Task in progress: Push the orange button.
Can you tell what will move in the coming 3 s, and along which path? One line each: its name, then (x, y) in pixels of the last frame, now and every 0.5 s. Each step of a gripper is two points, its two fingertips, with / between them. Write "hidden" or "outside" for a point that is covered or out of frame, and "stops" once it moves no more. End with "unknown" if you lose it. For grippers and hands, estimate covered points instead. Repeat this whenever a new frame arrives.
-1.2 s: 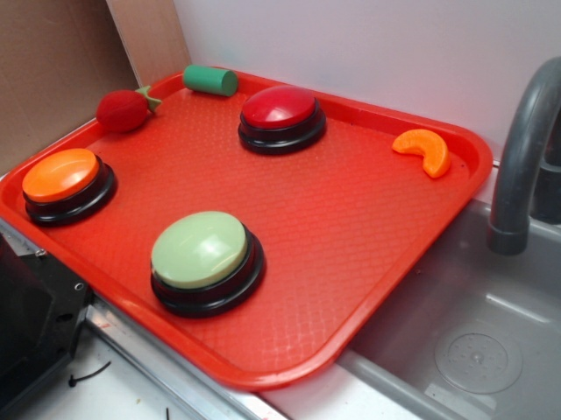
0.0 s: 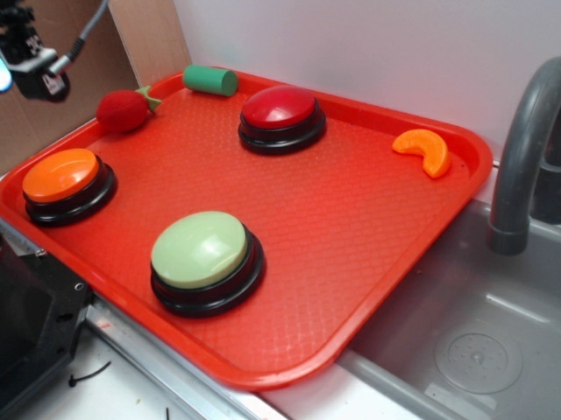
robot's right gripper: (7, 91)/(55, 98) (52, 156)/(91, 173) (49, 159)/(87, 177) (34, 113)/(75, 128) (24, 89)/(68, 104) (18, 69)/(63, 83) (14, 53)/(60, 67)

